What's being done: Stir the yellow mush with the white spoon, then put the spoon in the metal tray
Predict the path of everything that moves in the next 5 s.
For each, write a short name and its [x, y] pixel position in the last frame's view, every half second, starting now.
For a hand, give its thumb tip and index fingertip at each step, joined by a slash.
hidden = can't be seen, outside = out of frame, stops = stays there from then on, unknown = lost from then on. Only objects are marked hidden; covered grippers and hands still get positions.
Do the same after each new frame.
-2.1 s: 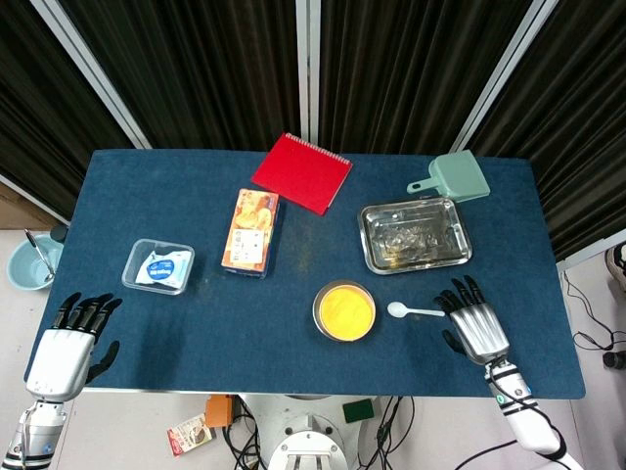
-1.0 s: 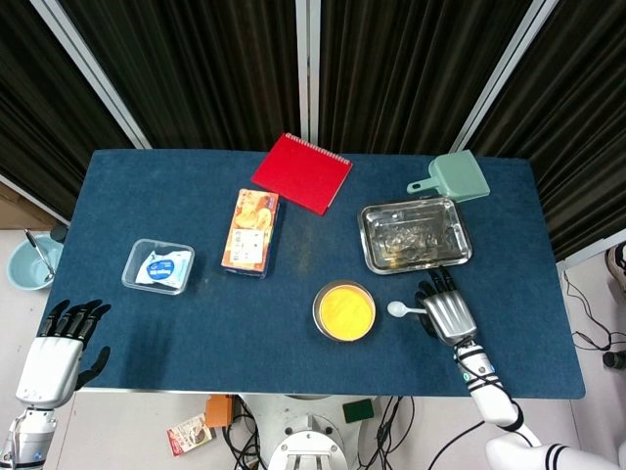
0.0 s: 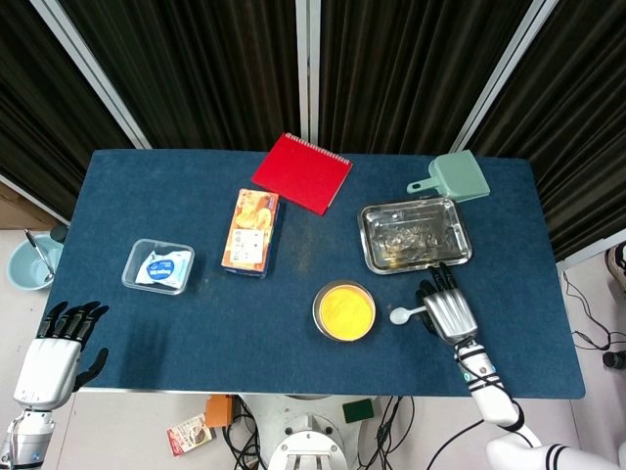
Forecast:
white plastic spoon: [414, 311] [404, 299] [356, 293] [351, 304] [356, 304] [358, 304] [359, 304] [357, 304] [356, 295] [357, 285] [354, 288]
left robot hand: [105, 350]/[108, 307] [103, 351]/[107, 307] [99, 353]/[102, 310] [97, 354]/[100, 312] stops
right robot hand: [423, 312]/[418, 294] [414, 302]/[404, 281] [362, 293]/[345, 276] [357, 303]/[339, 287] [362, 303]/[343, 289] [364, 304]/[343, 290] [365, 304]/[345, 289] [362, 304]/[343, 289] [363, 295]/[342, 283] [364, 291]/[347, 278] [363, 296]/[346, 288]

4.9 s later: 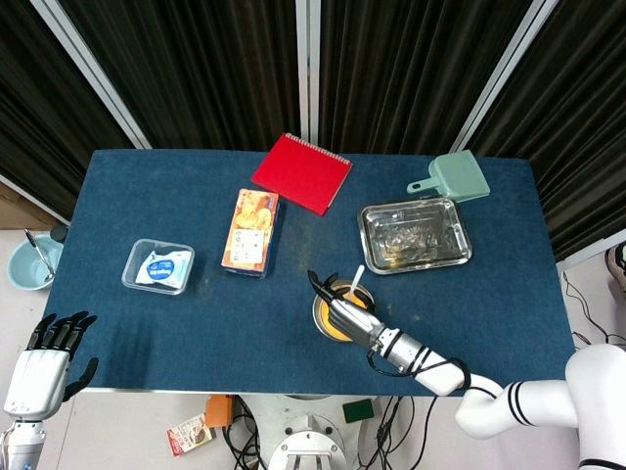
white plastic spoon: [353, 286] [355, 296] [363, 292] [365, 287] [355, 285] [355, 281] [359, 284] [347, 296] [358, 290] [368, 286] [365, 285]
right robot hand: [363, 295]/[345, 286] [363, 304]/[347, 295] [371, 296]/[358, 283] [372, 289]/[355, 278] [362, 290]/[346, 286] [362, 283]/[349, 281] [365, 285]/[352, 284] [353, 299]/[341, 297] [365, 295]/[352, 287] [375, 290]/[361, 280] [371, 288]/[358, 280]

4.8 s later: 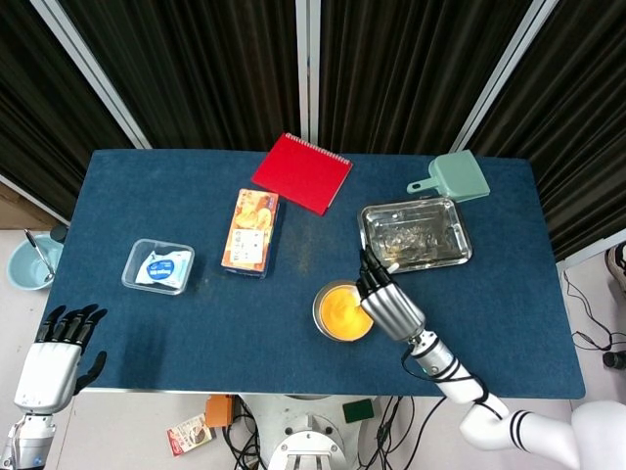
white plastic spoon: [373, 283] [353, 287] [340, 289] [348, 284] [349, 283] [351, 286] [362, 270] [391, 243] [403, 240] [405, 245] [405, 247]
right robot hand: [379, 287]/[365, 277] [359, 289]/[347, 283] [345, 289]/[334, 287] [354, 284]/[343, 282] [354, 283]/[343, 281] [356, 287]/[346, 284] [369, 276]/[355, 268] [400, 248]/[385, 232] [411, 244]/[400, 225] [418, 249]/[411, 223] [458, 261]/[454, 224]

